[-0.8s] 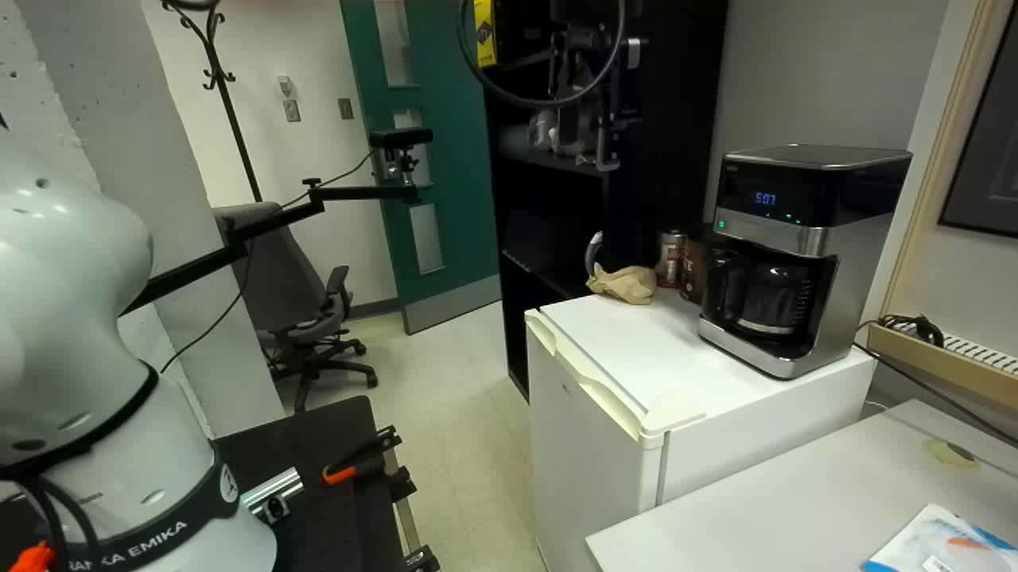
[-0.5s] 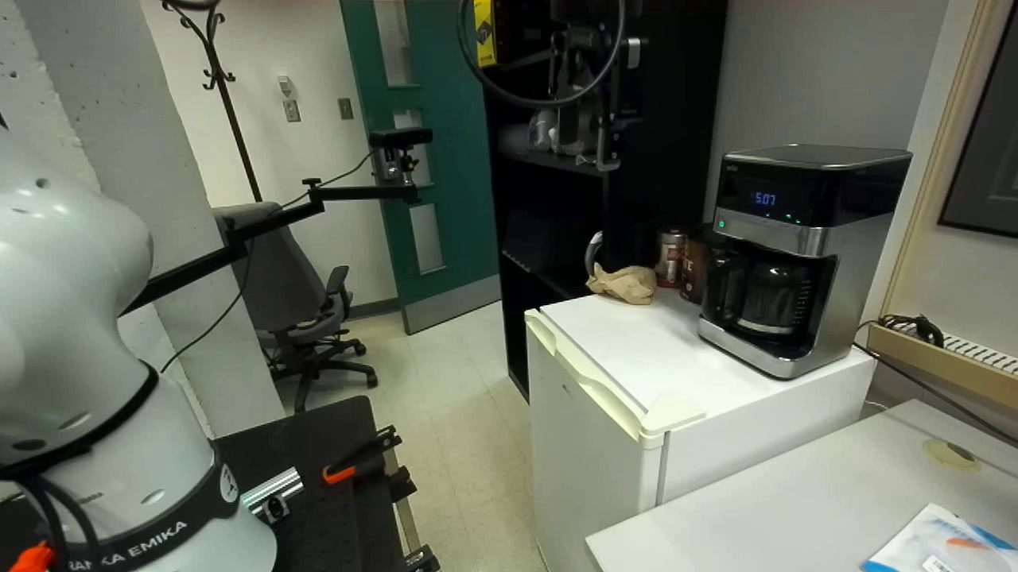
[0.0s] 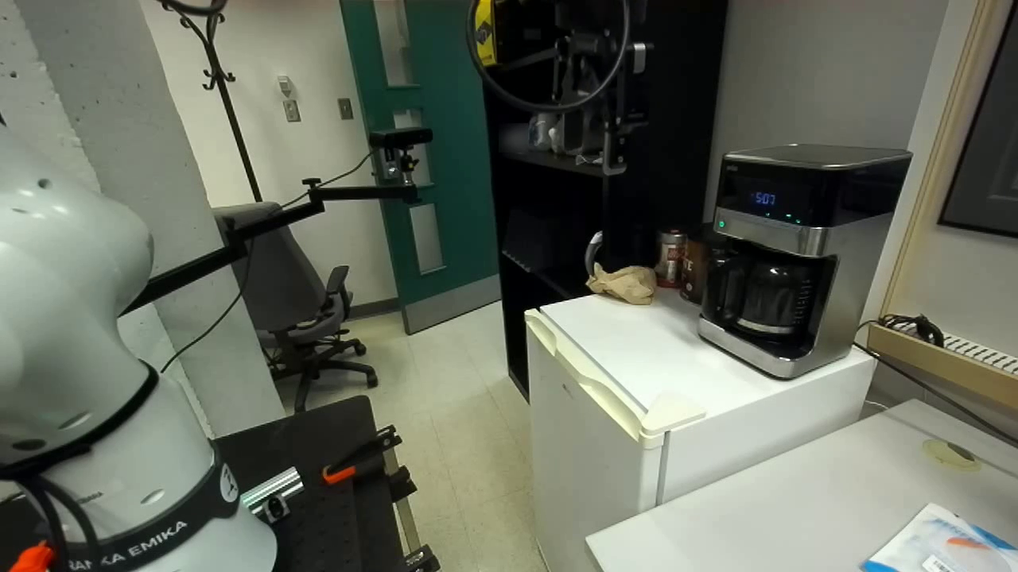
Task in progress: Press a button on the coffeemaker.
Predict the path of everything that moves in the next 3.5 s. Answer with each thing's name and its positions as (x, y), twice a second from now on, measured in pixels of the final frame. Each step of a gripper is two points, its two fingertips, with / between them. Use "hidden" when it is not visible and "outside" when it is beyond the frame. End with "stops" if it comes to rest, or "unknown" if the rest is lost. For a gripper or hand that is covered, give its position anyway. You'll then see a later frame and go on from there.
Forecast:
gripper: (617, 174)/(578, 153) (673, 216)/(630, 204) (735, 227)/(718, 229) (780, 224)/(779, 224) (791, 227)/(790, 227) (795, 229)/(794, 230) (793, 231)/(792, 231) (778, 238)/(777, 238)

